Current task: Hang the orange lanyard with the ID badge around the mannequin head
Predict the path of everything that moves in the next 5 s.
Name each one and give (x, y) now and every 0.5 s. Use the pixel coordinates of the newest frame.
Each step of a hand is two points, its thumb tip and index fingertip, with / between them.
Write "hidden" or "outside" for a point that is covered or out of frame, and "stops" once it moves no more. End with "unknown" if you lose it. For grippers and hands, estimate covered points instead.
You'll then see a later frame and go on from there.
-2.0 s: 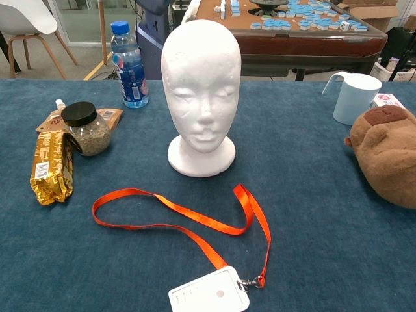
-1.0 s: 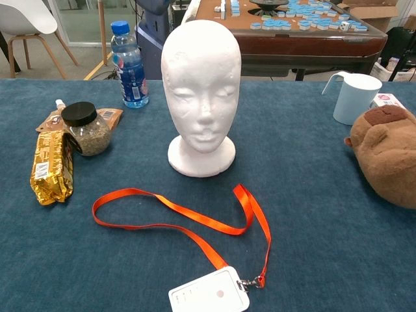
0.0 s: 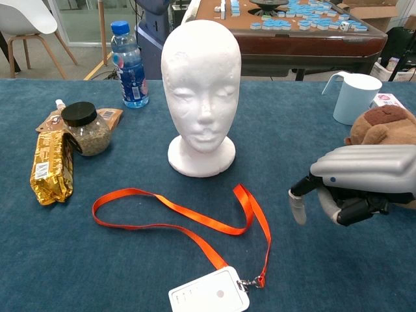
orange lanyard with ID badge: (192, 250) (192, 250) (192, 250) (200, 252) (219, 252) stops
left robot hand: outside outside outside outside outside (23, 157)/(50, 139) (68, 171)/(89, 157) (106, 187)/(119, 178) (115, 196)/(125, 188) (120, 197)/(129, 189) (126, 197)/(126, 192)
right robot hand: (322, 189)/(302, 223) (292, 186)/(272, 214) (270, 191)/(252, 214) (311, 198)/(290, 223) (338, 201)/(310, 189) (346, 154)/(317, 101) (363, 142)/(331, 71) (378, 152)/(344, 80) (380, 164)/(344, 94) (384, 171)/(348, 103) (387, 175)/(352, 107)

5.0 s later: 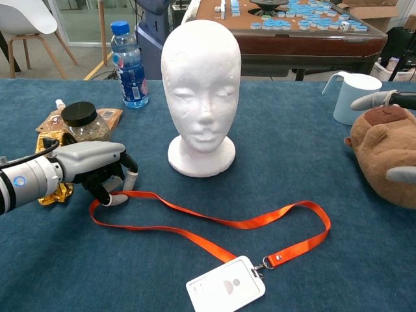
orange lanyard with ID badge: (218, 253) (218, 253) (218, 253) (218, 253) (217, 253) (216, 253) (214, 253) (214, 252) (216, 207) (225, 120) (208, 107)
left robot hand: (126, 197)/(126, 192) (128, 197)/(127, 193) (127, 199)/(126, 194) (125, 199)/(123, 195) (125, 199)/(123, 195) (125, 199)/(123, 195) (124, 200)/(122, 196) (123, 192)/(121, 189) (124, 108)/(122, 102) (129, 18)/(127, 12) (101, 8)/(99, 2)
right robot hand: (387, 175)/(352, 107) (362, 197)/(330, 142) (320, 207)/(301, 178) (297, 215)/(286, 195) (292, 215)/(285, 198) (284, 210)/(281, 197) (271, 206)/(273, 203) (268, 201)/(271, 198) (293, 126)/(298, 123) (309, 55)/(313, 51) (285, 38)/(289, 33)

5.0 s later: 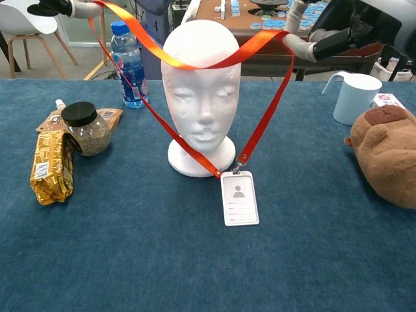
orange lanyard with ID badge: (208, 107) (213, 101) (220, 99) (221, 101) (219, 109) (213, 143) (213, 161) stops
left robot hand: (101, 8)/(99, 2) (113, 0)/(116, 0) (131, 9)/(129, 4) (139, 21)/(135, 14) (145, 38)/(144, 28) (134, 50)/(131, 11) (103, 51)/(104, 5) (13, 81)/(24, 21) outside outside outside
right robot hand: (285, 38)/(289, 33) (292, 16)/(298, 12) (292, 19)/(298, 17) (291, 25)/(296, 23) (286, 36)/(295, 10) (276, 58)/(301, 2) (290, 58)/(315, 0) (350, 92)/(339, 29) (350, 135)/(318, 101) (307, 163)/(277, 144) (272, 183)/(245, 172)

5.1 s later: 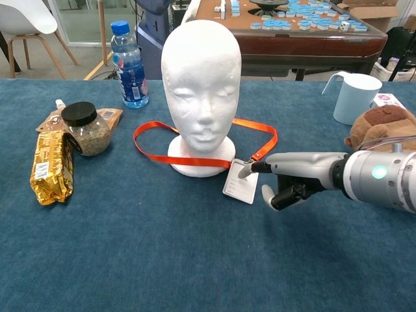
orange lanyard with ID badge: (213, 161) (213, 162) (209, 169) (205, 175) (200, 187) (200, 187) (196, 188) (192, 190) (191, 190) (189, 191) (186, 191)
right robot hand: (265, 187)/(240, 176) (263, 210)/(236, 198) (263, 218)/(233, 204) (266, 223)/(235, 209) (268, 234)/(232, 219) (271, 208)/(241, 194) (252, 206)/(227, 193) (246, 213)/(221, 200) (264, 219)/(236, 206) (247, 209)/(227, 203) (240, 198)/(219, 192)

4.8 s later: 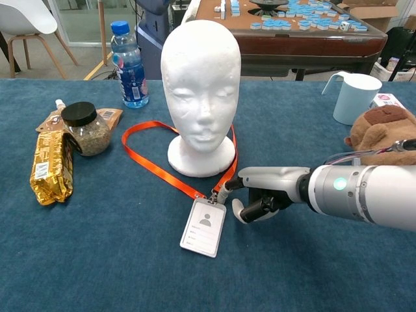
right robot hand: (235, 201)/(220, 201) (237, 198)/(210, 185) (207, 212)/(179, 201) (200, 230)/(176, 226) (207, 236)/(186, 236) (220, 239)/(197, 240) (207, 238)/(187, 238) (230, 224)/(208, 220) (278, 175)/(258, 156) outside outside

